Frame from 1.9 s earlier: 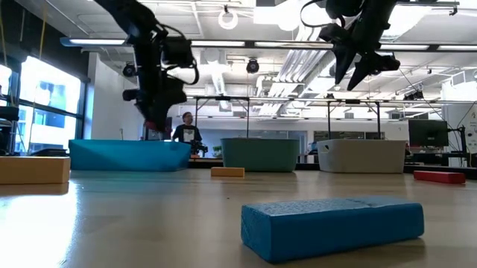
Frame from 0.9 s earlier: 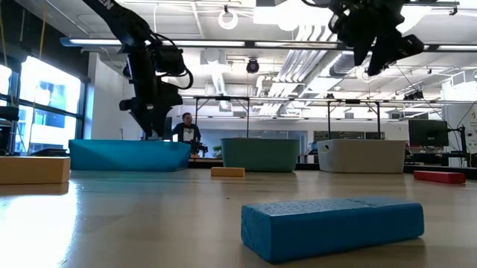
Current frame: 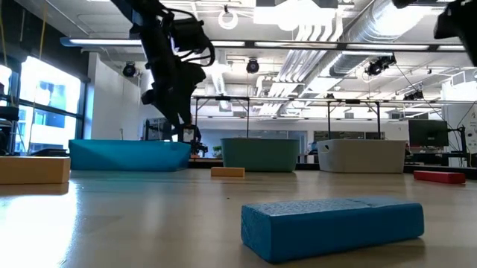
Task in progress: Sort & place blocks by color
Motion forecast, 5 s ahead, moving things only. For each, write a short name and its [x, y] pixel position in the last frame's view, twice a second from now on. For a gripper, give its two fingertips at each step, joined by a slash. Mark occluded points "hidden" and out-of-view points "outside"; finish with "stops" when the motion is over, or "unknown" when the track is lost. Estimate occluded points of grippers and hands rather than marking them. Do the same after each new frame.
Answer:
blue block: hidden hidden hidden hidden hidden [422, 144] [333, 118] [280, 110] [279, 130] hidden hidden
robot's left gripper: [179, 127]/[187, 124] [183, 123]/[191, 119] [183, 122]/[190, 118] [183, 121]/[190, 117] [184, 121]/[190, 118] [194, 120]/[201, 117] [205, 115]/[213, 112] [212, 109]/[218, 107] [218, 107]/[223, 103] [217, 109]/[222, 104] [224, 110]/[225, 107]
robot's right gripper: outside outside outside outside outside [432, 158]/[423, 157] [302, 124]/[306, 125] [275, 105]/[281, 107] [274, 135]/[280, 137] [268, 133]/[281, 139] [268, 106]/[280, 114]

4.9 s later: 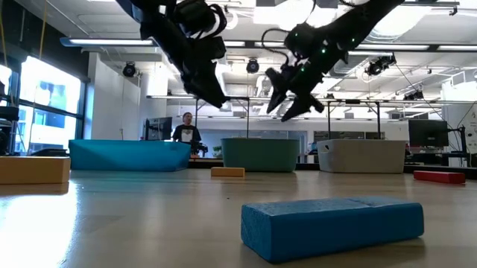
orange block: [227, 172] [227, 172] [227, 172] [229, 172] [224, 170] [241, 134] [256, 108] [265, 94] [272, 102] [283, 110] [320, 115]
robot's left gripper: [221, 107]/[224, 103] [227, 144]/[226, 145] [222, 173]/[218, 177] [228, 175]/[227, 178] [225, 170]/[224, 172] [239, 131]/[239, 132] [255, 108]/[257, 108] [265, 93]/[267, 94] [264, 93]/[268, 94] [251, 104]/[256, 108] [240, 112]/[245, 117]
robot's right gripper: [267, 114]/[281, 121] [266, 93]/[278, 102] [272, 102]/[285, 109] [273, 103]/[286, 110] [270, 101]/[283, 111] [264, 91]/[278, 107] [262, 89]/[276, 106] [264, 92]/[275, 104] [265, 95]/[268, 98] [281, 109]/[283, 111] [317, 107]/[320, 107]

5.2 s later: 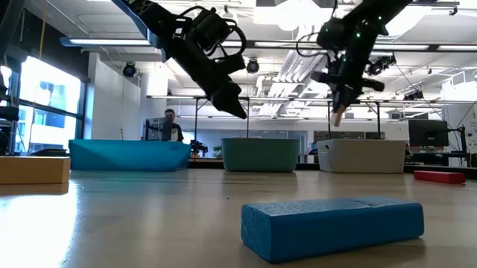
orange block: [338, 115] [364, 135] hidden hidden hidden hidden hidden hidden hidden hidden hidden
red block: [439, 177] [439, 177] [439, 177] [439, 177] [439, 177] [439, 177] [439, 177] [439, 177] [439, 177] [443, 177] [390, 149]
robot's left gripper: [240, 111]/[245, 117] [240, 111]/[245, 117] [237, 115]/[241, 121] [235, 118]/[239, 124] [229, 124]/[231, 130] [229, 124]/[231, 130] [229, 124]/[232, 130] [228, 125]/[233, 129] [229, 127]/[237, 128] [231, 127]/[240, 126] [238, 129]/[252, 115]
robot's right gripper: [335, 113]/[337, 113] [361, 135]/[363, 135] [357, 141]/[367, 139] [353, 132]/[365, 130] [361, 117]/[372, 113] [379, 108]/[388, 102] [426, 121]/[438, 115] [427, 145]/[446, 144] [432, 173]/[452, 173] [442, 183]/[451, 183] [403, 163]/[409, 165]

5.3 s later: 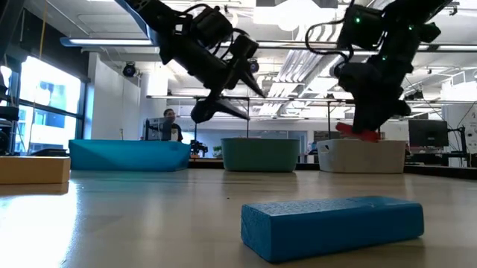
red block: [358, 132] [325, 100] [298, 100] [283, 97] [276, 93] [273, 94] [267, 102] [238, 123] [207, 124] [176, 125] hidden
robot's left gripper: [249, 119]/[263, 100] [263, 105]/[276, 83] [267, 101]/[280, 78] [262, 108]/[276, 86] [264, 105]/[275, 88] [271, 95]/[273, 91] [266, 102]/[268, 100] [235, 120]/[237, 119] [176, 115]/[178, 115] [157, 120]/[158, 120] [155, 120]/[160, 120]
robot's right gripper: [356, 135]/[360, 138] [325, 104]/[325, 106] [298, 104]/[297, 104] [282, 101]/[281, 101] [274, 97]/[274, 97] [274, 97]/[274, 97] [279, 100]/[278, 100] [280, 101]/[282, 102] [277, 98]/[283, 103] [296, 92]/[303, 104] [373, 86]/[381, 102]

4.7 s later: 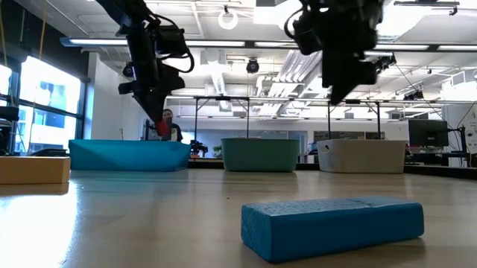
blue block: hidden hidden hidden hidden hidden hidden hidden hidden [363, 97] [301, 95] [276, 113]
robot's left gripper: [156, 120]/[159, 120] [155, 120]/[161, 120] [166, 118]/[171, 118] stops
robot's right gripper: [323, 89]/[331, 104] [424, 83]/[433, 98] outside outside outside outside outside outside [359, 95]/[365, 101] [285, 98]/[288, 102] [271, 109]/[275, 111]

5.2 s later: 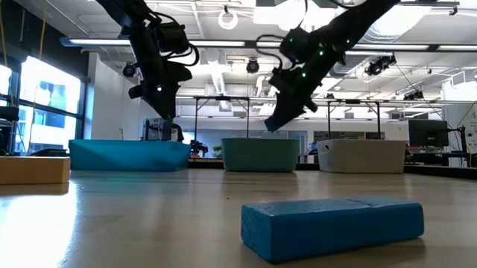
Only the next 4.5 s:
orange block: [31, 170] [31, 170] [31, 170] [31, 170] [31, 170] [31, 170] [31, 170] [34, 170] [38, 170] [106, 142]
robot's left gripper: [167, 119]/[173, 118] [164, 120]/[173, 118] [161, 121]/[169, 117] [139, 121]/[143, 117] [95, 133]/[90, 130] [56, 141]/[44, 140] [37, 155]/[23, 154] [25, 178]/[11, 180] [20, 184]/[11, 185] [84, 160]/[80, 159]
robot's right gripper: [272, 123]/[276, 124] [275, 137]/[281, 138] [269, 127]/[277, 129] [266, 102]/[274, 105] [264, 99]/[273, 103] [258, 95]/[266, 100] [266, 100]/[275, 102] [266, 99]/[275, 102] [266, 99]/[275, 102] [257, 90]/[266, 99]

